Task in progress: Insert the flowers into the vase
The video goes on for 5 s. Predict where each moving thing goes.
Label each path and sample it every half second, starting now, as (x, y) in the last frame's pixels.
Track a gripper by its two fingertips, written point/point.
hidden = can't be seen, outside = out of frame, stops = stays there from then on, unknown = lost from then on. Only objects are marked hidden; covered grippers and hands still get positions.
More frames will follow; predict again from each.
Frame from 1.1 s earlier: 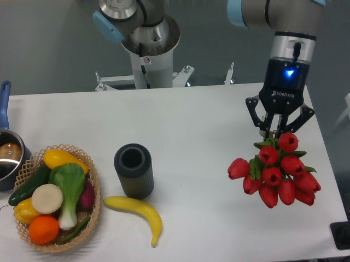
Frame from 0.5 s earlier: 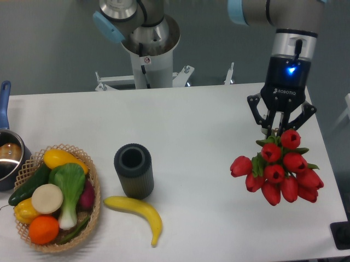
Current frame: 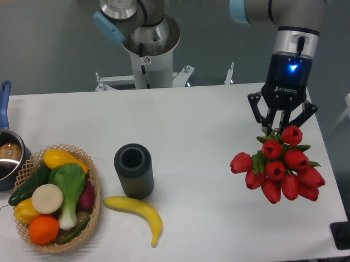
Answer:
red tulip bouquet: (279, 161) (275, 163) (248, 165) (192, 153) (144, 117) (124, 106) (121, 115) (120, 126) (122, 135) (125, 146) (126, 151)
gripper: (276, 146)/(264, 144) (276, 149)/(264, 146) (255, 154)/(243, 151) (203, 158)/(192, 152) (153, 140)/(145, 131) (133, 133)/(125, 123) (130, 136)/(123, 126) (129, 146)/(123, 137) (129, 151)/(122, 142) (133, 158)/(126, 149) (132, 160)/(126, 151)

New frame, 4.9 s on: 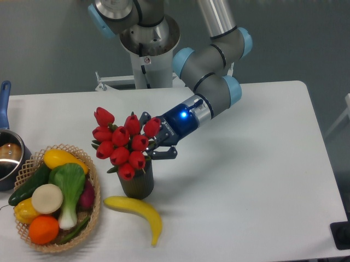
red tulip bouquet: (126, 151) (126, 154) (125, 157) (127, 156) (129, 154) (131, 151) (133, 149) stops
gripper: (133, 159)/(126, 151) (132, 162)/(126, 154) (133, 166)/(126, 157) (133, 166)/(126, 156) (137, 168)/(125, 151) (137, 166)/(123, 148) (149, 160)/(127, 135) (154, 153)/(132, 130) (190, 145)/(165, 127) (281, 109)/(246, 103) (313, 70)/(276, 69)

